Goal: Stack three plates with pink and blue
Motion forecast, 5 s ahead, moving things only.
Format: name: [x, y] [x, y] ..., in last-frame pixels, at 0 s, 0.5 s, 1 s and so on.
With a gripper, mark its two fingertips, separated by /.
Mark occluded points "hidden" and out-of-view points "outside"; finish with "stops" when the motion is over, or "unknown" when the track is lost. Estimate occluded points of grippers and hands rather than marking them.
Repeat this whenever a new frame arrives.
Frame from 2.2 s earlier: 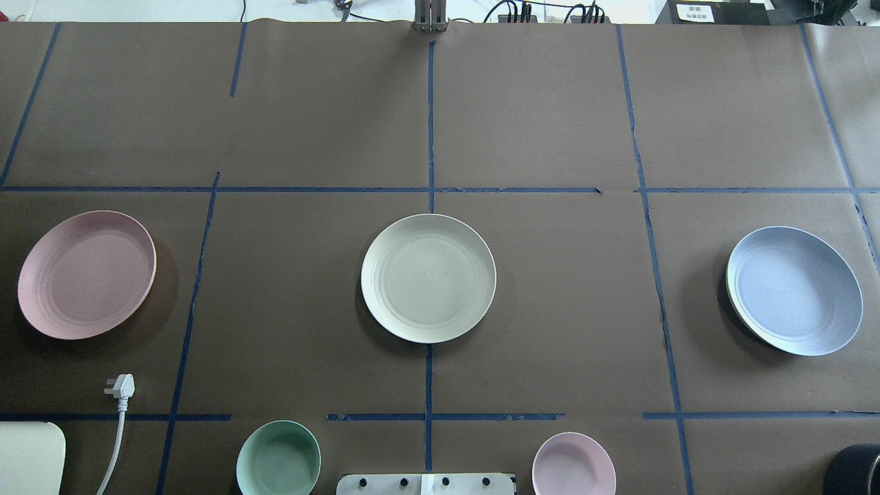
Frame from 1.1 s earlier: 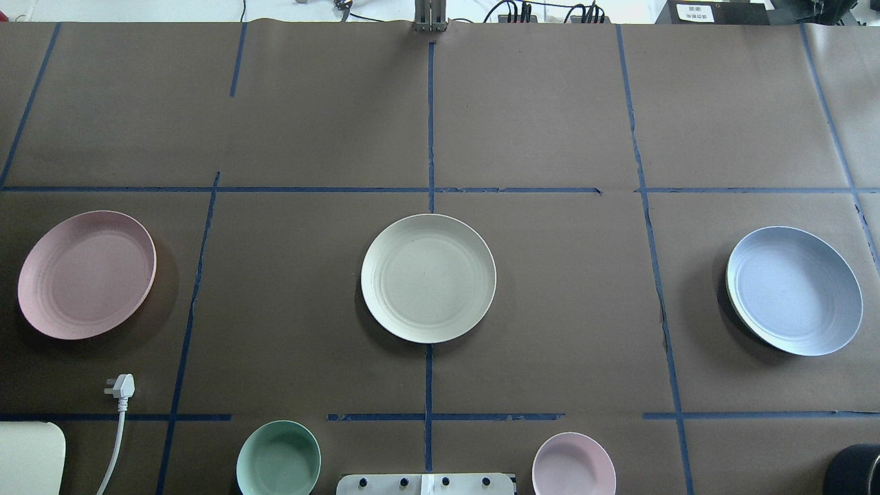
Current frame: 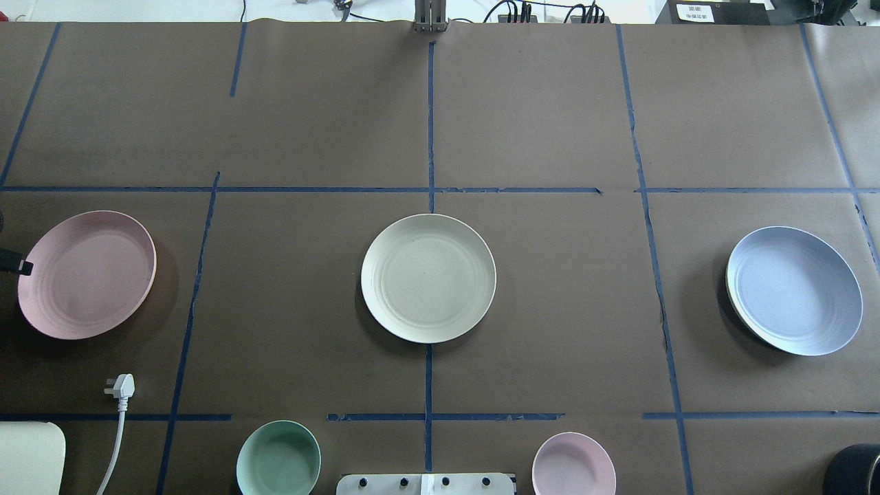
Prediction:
pink plate: [87, 275] [93, 281] [99, 286] [192, 269] [309, 246] [398, 255] [424, 271] [430, 276] stops
robot's left gripper: outside/[32, 273] [7, 281]/[41, 283] [33, 284]/[36, 284] [95, 261]/[98, 260] [231, 239]/[233, 238] [339, 276]/[341, 275] [363, 295]/[371, 292] [306, 273]/[344, 266] [111, 203]/[162, 212] outside outside

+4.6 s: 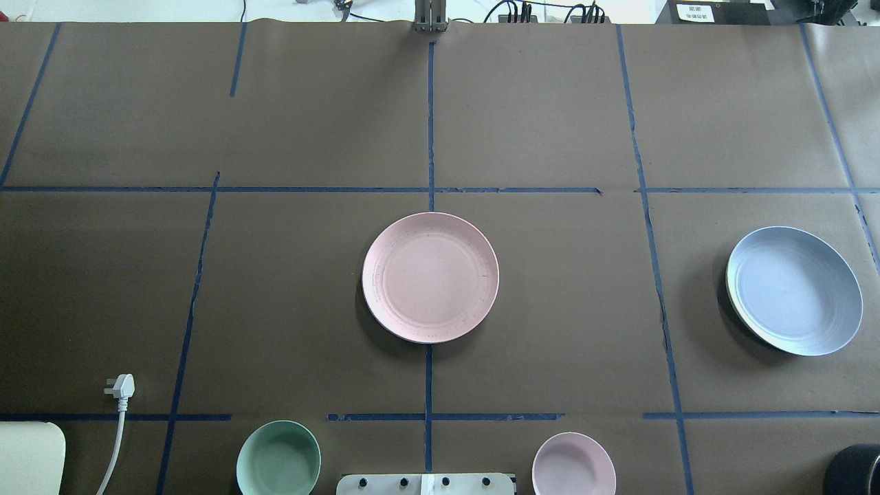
blue plate: [795, 290] [795, 290] [795, 290] [795, 290] [788, 289] [754, 275] [675, 235] [573, 229] [472, 247] [437, 271] [430, 274]
robot's right gripper: outside outside [846, 263]/outside [818, 279]/[858, 283] [831, 286]/[840, 287] [819, 281]/[822, 282] [751, 239]/[754, 240] [618, 234]/[620, 235] [529, 265]/[531, 266] [501, 278]/[503, 278] [492, 274]/[503, 277]

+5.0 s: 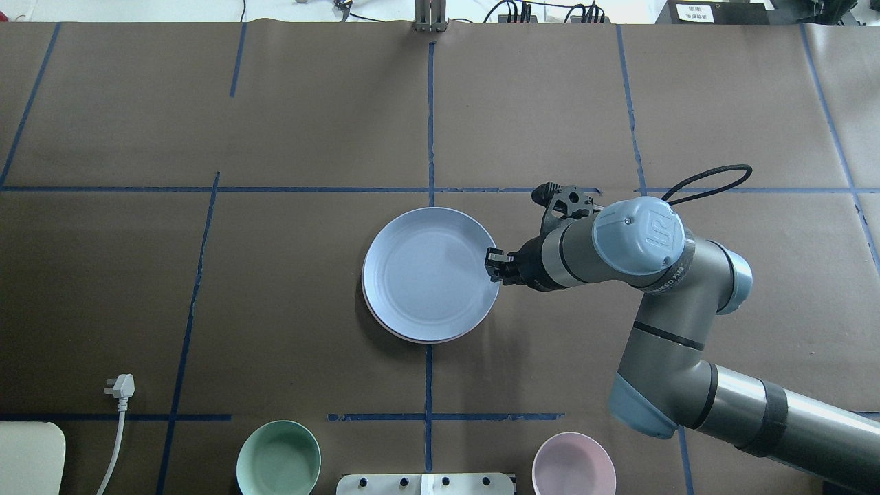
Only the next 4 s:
robot's right gripper: [492, 274]/[503, 277] [497, 244]/[543, 258] [637, 182]/[688, 180] [851, 167]/outside outside outside stops

